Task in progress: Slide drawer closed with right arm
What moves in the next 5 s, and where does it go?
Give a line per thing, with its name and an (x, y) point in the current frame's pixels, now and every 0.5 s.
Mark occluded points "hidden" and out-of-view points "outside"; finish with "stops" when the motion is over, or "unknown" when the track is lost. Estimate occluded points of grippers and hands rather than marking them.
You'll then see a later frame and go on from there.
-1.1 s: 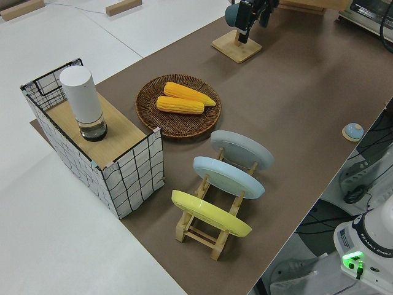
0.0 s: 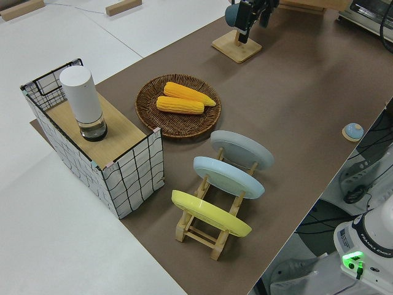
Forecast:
wooden drawer: (313, 3) (313, 3) (313, 3) (313, 3) (313, 3) (313, 3) (313, 3) (313, 3) (311, 2) (308, 1) (304, 1)

